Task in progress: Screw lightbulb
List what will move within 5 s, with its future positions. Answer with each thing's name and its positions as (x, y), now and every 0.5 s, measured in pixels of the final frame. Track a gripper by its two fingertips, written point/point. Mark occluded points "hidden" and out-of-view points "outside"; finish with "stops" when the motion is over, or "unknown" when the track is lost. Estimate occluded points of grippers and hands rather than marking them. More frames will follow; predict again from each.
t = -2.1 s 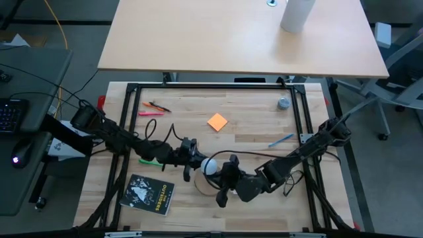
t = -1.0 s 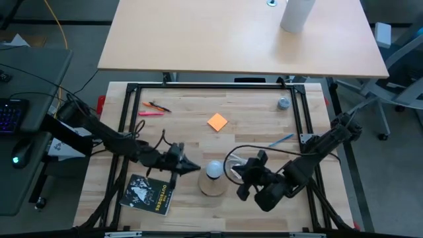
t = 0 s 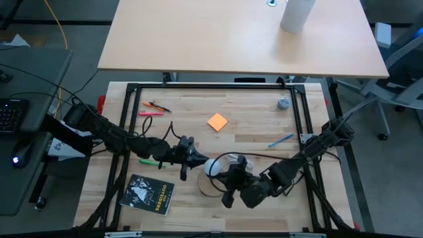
robot's left gripper: (210, 161)/(210, 161) (205, 177)/(205, 177) (205, 174)/(205, 174) (213, 157)/(213, 157) (212, 168)/(212, 168) (205, 185)/(205, 185) (210, 164)/(210, 164) (212, 160)/(212, 160) (212, 161)/(212, 161) (223, 164)/(223, 164) (219, 170)/(219, 170)
robot's right gripper: (214, 175)/(214, 175) (218, 172)/(218, 172) (227, 175)/(227, 175) (216, 177)/(216, 177) (218, 174)/(218, 174) (226, 166)/(226, 166) (227, 184)/(227, 184) (214, 180)/(214, 180) (214, 178)/(214, 178) (214, 178)/(214, 178) (217, 175)/(217, 175)

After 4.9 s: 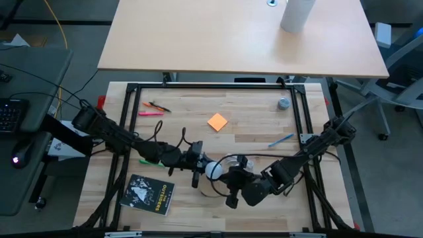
robot's left gripper: (220, 168)/(220, 168) (215, 170)/(215, 170) (210, 157)/(210, 157) (217, 162)/(217, 162) (217, 167)/(217, 167) (208, 172)/(208, 172) (201, 154)/(201, 154) (195, 148)/(195, 148) (188, 152)/(188, 152) stops
robot's right gripper: (216, 176)/(216, 176) (228, 163)/(228, 163) (222, 180)/(222, 180) (213, 179)/(213, 179) (215, 175)/(215, 175) (221, 167)/(221, 167) (222, 188)/(222, 188) (221, 172)/(221, 172) (209, 169)/(207, 147) (211, 185)/(205, 165) (213, 181)/(208, 161)

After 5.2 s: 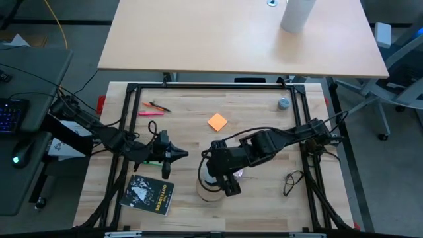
white light bulb: (211, 174) (210, 165) (213, 155) (225, 143) (238, 132) (242, 136) (242, 136) (246, 138) (250, 140) stops
robot's left gripper: (188, 154)/(188, 154) (189, 155)/(189, 155) (188, 155)/(188, 155) (188, 155)/(188, 155) (178, 158)/(178, 158) (182, 140)/(182, 140) (185, 133)/(185, 133) (185, 132)/(185, 132) (179, 124)/(179, 124) (182, 133)/(182, 133) (181, 137)/(181, 137)
robot's right gripper: (214, 185)/(209, 166) (211, 183)/(207, 168) (208, 160)/(207, 146) (211, 140)/(212, 127) (228, 138)/(230, 128) (233, 136)/(238, 130) (236, 139)/(242, 133) (237, 140)/(245, 130) (241, 143)/(247, 132) (250, 135)/(257, 125) (256, 151)/(261, 140)

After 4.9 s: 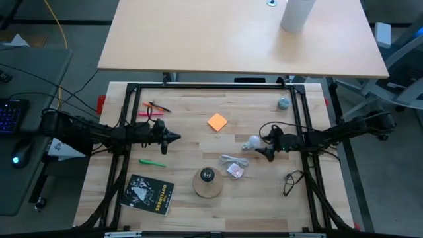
robot's left gripper: (181, 137)/(181, 137) (175, 133)/(175, 133) (164, 126)/(164, 126) (167, 134)/(167, 134) stops
robot's right gripper: (255, 149)/(261, 138) (257, 147)/(261, 137) (268, 137)/(266, 128) (266, 138)/(265, 129) (266, 138)/(265, 129) (266, 138)/(265, 129) (266, 138)/(265, 129) (266, 138)/(264, 129) (266, 138)/(264, 129) (267, 148)/(265, 131) (266, 145)/(265, 128)

